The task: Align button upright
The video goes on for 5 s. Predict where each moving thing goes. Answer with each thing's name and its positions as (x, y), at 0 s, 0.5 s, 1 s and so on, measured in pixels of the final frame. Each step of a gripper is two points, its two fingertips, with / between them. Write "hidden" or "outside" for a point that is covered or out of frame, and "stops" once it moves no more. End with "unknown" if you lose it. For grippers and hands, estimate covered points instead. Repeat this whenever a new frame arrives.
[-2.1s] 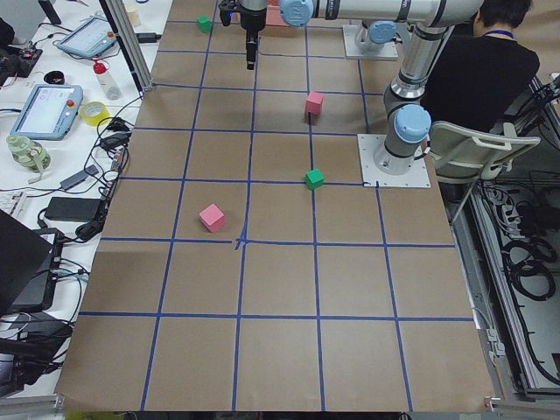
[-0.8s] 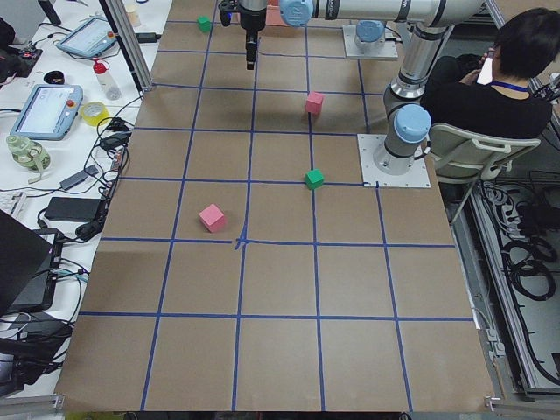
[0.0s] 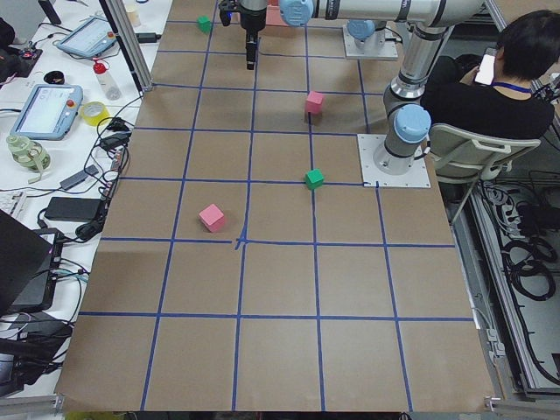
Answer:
yellow-capped push button: hidden hidden hidden hidden hidden hidden hidden hidden hidden (242, 38) (246, 55)
robot's right gripper: outside (261, 2)/outside (261, 5)/outside (260, 9)/outside (262, 12)/(263, 2) (262, 11)/(263, 5) (260, 7)/(261, 3) outside outside (239, 23)/(240, 18) (243, 62)/(244, 57)

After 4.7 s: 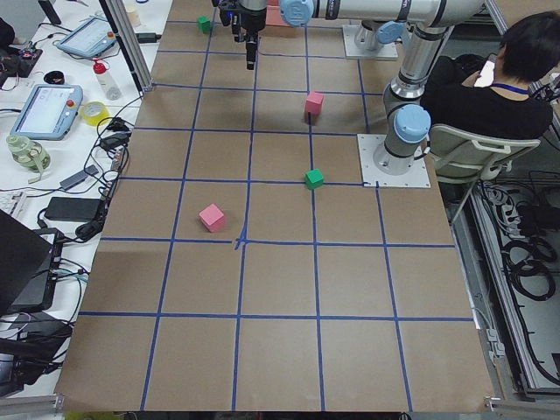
yellow-capped push button: (242, 38) (249, 69) (254, 86) stops
robot's right gripper: (240, 42)/(241, 37) (246, 76)/(247, 71) (250, 90)/(251, 85) (252, 92)/(253, 87) (253, 92)/(253, 86) (253, 91)/(253, 84) (248, 74)/(247, 64) (251, 20)/(253, 8) outside stops

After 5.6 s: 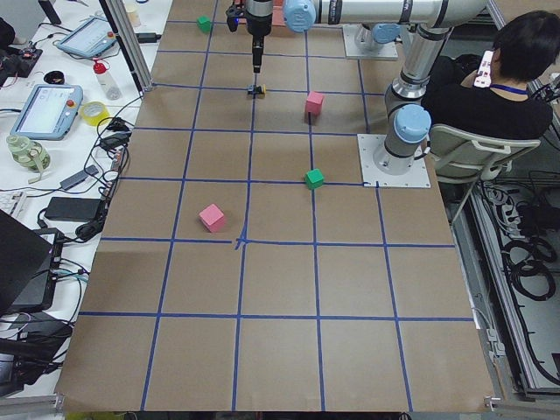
yellow-capped push button: (256, 89) (256, 89) (256, 89) (256, 89) (256, 89) (256, 89) (256, 85) (256, 78) (257, 71) (257, 66) hidden
robot's left gripper: (257, 73)/(258, 56) (259, 77)/(258, 60) (267, 86)/(264, 69) (263, 87)/(260, 70) (259, 90)/(260, 74) (260, 95)/(262, 81) (258, 89)/(259, 84) (250, 83)/(251, 78) (253, 75)/(254, 70) (263, 66)/(259, 60) (266, 69)/(260, 66)

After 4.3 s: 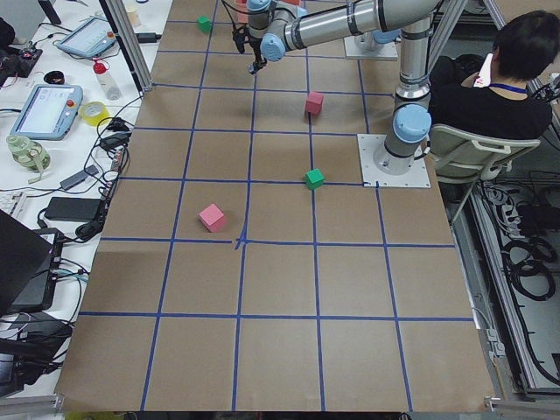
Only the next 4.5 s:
yellow-capped push button: (257, 66) hidden hidden hidden hidden hidden hidden (256, 81) stops
robot's left gripper: (260, 69)/(259, 63) (265, 67)/(259, 63) (263, 72)/(257, 70) (263, 75)/(257, 73) (262, 80)/(256, 77) (264, 84)/(251, 79) (249, 74)/(234, 60) (249, 68)/(244, 48) (250, 55)/(252, 37) (256, 59)/(258, 42)

